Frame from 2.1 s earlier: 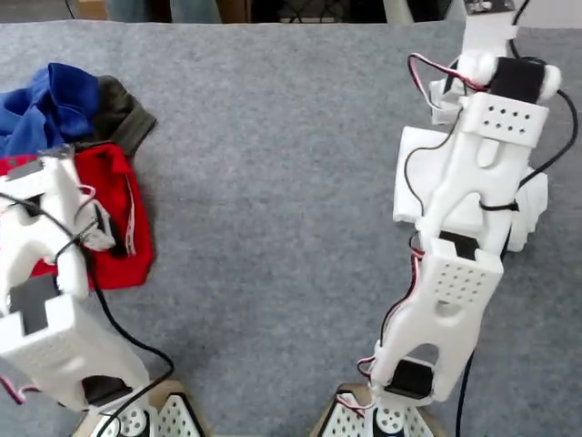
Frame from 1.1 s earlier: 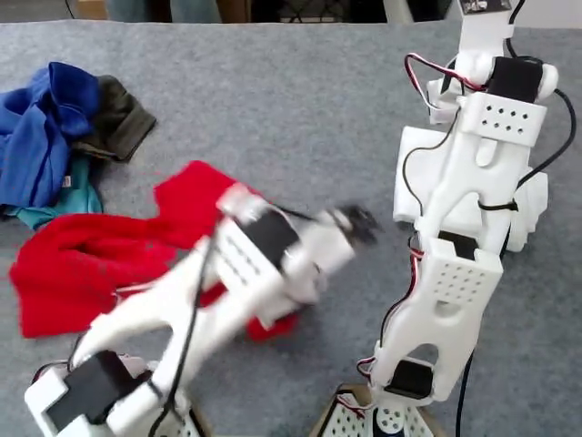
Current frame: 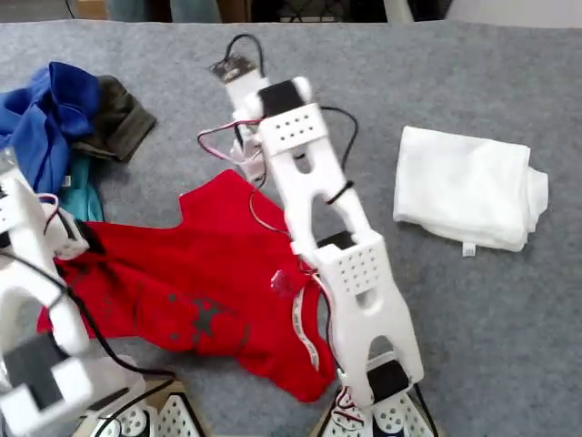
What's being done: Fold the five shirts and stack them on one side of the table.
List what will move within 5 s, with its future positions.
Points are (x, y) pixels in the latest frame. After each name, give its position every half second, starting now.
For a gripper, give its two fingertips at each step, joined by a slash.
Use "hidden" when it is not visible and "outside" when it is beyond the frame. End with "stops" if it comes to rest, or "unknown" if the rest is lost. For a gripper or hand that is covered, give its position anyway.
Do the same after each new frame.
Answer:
red shirt: (196, 286) (196, 290) (196, 293) (196, 294) (196, 295) (197, 304) (198, 315) (198, 321) (198, 321) (198, 321) (200, 308)
left gripper: (104, 253)/(75, 273) (80, 296)/(69, 300) (78, 313)/(67, 315) (78, 315)/(68, 317) (78, 315)/(68, 317) (76, 322)/(66, 323) (74, 330)/(63, 332) (73, 335)/(62, 337) (73, 335)/(62, 337) (73, 335)/(62, 337) (86, 293)/(71, 300)
right gripper: (257, 184)/(276, 182) (251, 210)/(266, 206) (253, 216)/(266, 210) (255, 230)/(267, 224) (246, 253)/(258, 247) (258, 254)/(269, 249) (276, 249)/(287, 245) (276, 242)/(286, 239) (249, 231)/(259, 228) (222, 221)/(231, 217) (296, 169)/(305, 167)

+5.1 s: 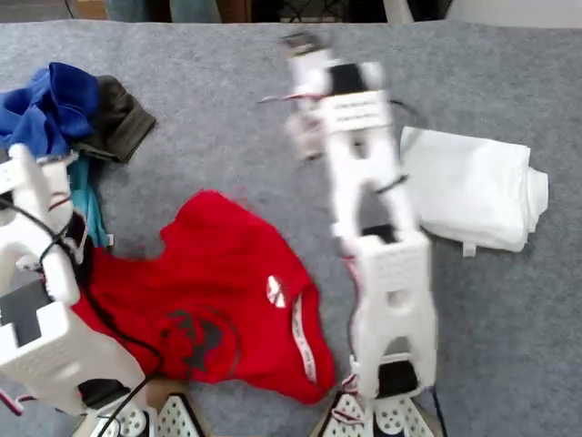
red shirt: (200, 305) (200, 305) (196, 306) (197, 304) (211, 295) (209, 291) stops
left gripper: (89, 284)/(73, 293) (115, 269)/(75, 288) (65, 328)/(55, 331) (65, 330)/(55, 332) (89, 299)/(76, 300) (99, 317)/(84, 318) (102, 331)/(86, 332) (89, 334)/(74, 339) (79, 312)/(63, 321) (87, 260)/(68, 278) (99, 214)/(76, 237)
right gripper: (311, 158)/(320, 157) (329, 170)/(339, 168) (242, 238)/(258, 229) (256, 239)/(264, 235) (327, 222)/(336, 219) (335, 245)/(344, 242) (344, 241)/(358, 237) (339, 209)/(361, 207) (324, 201)/(344, 199) (326, 198)/(340, 196) (327, 196)/(336, 194)

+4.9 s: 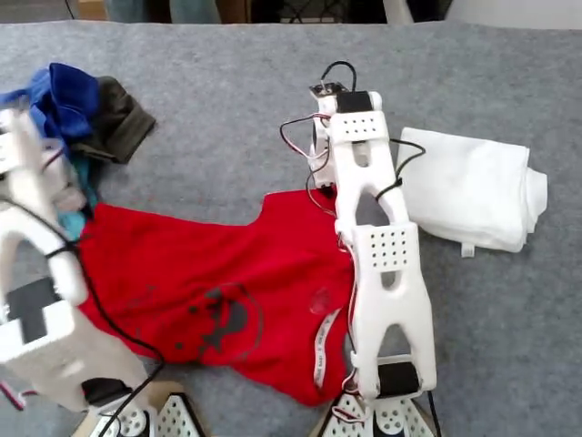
red shirt: (208, 289) (208, 289) (208, 289) (208, 289) (208, 289) (208, 289) (208, 289) (208, 289) (208, 286) (206, 247) (231, 159)
left gripper: (93, 218)/(71, 244) (123, 194)/(98, 211) (120, 192)/(96, 211) (116, 191)/(95, 213) (114, 195)/(95, 212) (112, 199)/(95, 210) (112, 202)/(96, 209) (118, 204)/(103, 209) (115, 199)/(106, 202) (90, 149)/(83, 153) (30, 96)/(26, 101)
right gripper: (327, 196)/(336, 194) (327, 196)/(336, 194) (327, 196)/(336, 194) (327, 196)/(336, 194) (327, 196)/(336, 194) (327, 196)/(336, 194) (327, 196)/(336, 194) (327, 196)/(336, 194) (327, 192)/(336, 191) (339, 136)/(348, 134) (411, 29)/(426, 28)

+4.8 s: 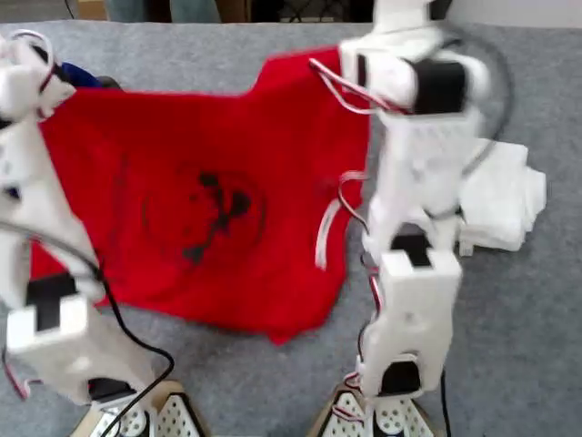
red shirt: (205, 193) (265, 150) (286, 232) (228, 181) (233, 201) (238, 220) (241, 232) stops
left gripper: (60, 91)/(53, 95) (3, 123)/(1, 130) (21, 189)/(14, 192) (62, 94)/(54, 95) (90, 170)/(77, 170) (117, 246)/(101, 245) (132, 289)/(110, 286) (116, 269)/(93, 270) (107, 251)/(84, 255) (106, 236)/(86, 241) (105, 220)/(87, 228)
right gripper: (358, 58)/(367, 56) (475, 8)/(495, 9) (489, 36)/(507, 37) (357, 30)/(366, 28) (360, 125)/(370, 122) (364, 220)/(374, 217) (363, 288)/(378, 282) (359, 289)/(377, 281) (350, 290)/(371, 280) (334, 292)/(356, 280) (318, 293)/(342, 280)

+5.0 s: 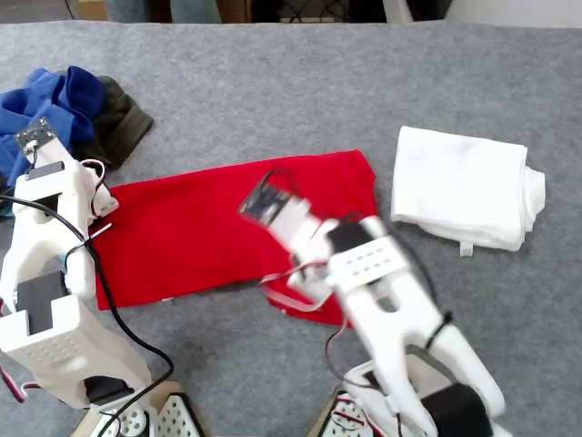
red shirt: (242, 233) (242, 233) (242, 233) (242, 233) (242, 233) (242, 233) (242, 233) (242, 233) (241, 233) (237, 231) (230, 225)
left gripper: (105, 220)/(87, 228) (105, 219)/(87, 224) (103, 222)/(86, 227) (102, 226)/(85, 231) (102, 231)/(83, 236) (102, 235)/(82, 241) stops
right gripper: (318, 293)/(342, 280) (347, 192)/(369, 186) (357, 160)/(379, 159) (355, 178)/(375, 175) (338, 253)/(351, 240) (324, 314)/(333, 292) (326, 318)/(334, 297) (327, 322)/(335, 302) (326, 315)/(332, 303) (325, 290)/(329, 284) (313, 248)/(319, 243)

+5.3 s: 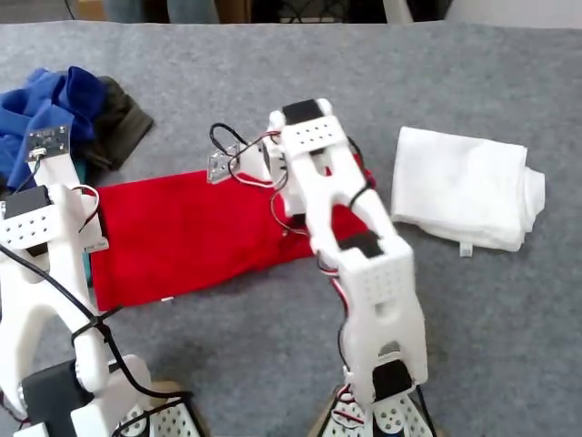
red shirt: (226, 223) (224, 222) (224, 222) (224, 222) (224, 222) (224, 222) (224, 222) (224, 222) (224, 222) (224, 222) (206, 229)
teal shirt: (64, 215) (64, 215) (64, 215) (64, 215) (62, 214) (50, 209) (38, 207) (27, 211) stops
left gripper: (104, 237)/(84, 242) (104, 237)/(84, 242) (106, 248)/(77, 256) (105, 257)/(68, 269) (85, 252)/(53, 267) (44, 237)/(19, 253) (36, 227)/(8, 247) (43, 217)/(7, 242) (108, 260)/(67, 264) (119, 263)/(87, 268) (82, 260)/(73, 264)
right gripper: (296, 224)/(304, 218) (289, 192)/(300, 179) (311, 219)/(325, 196) (331, 251)/(346, 219) stops

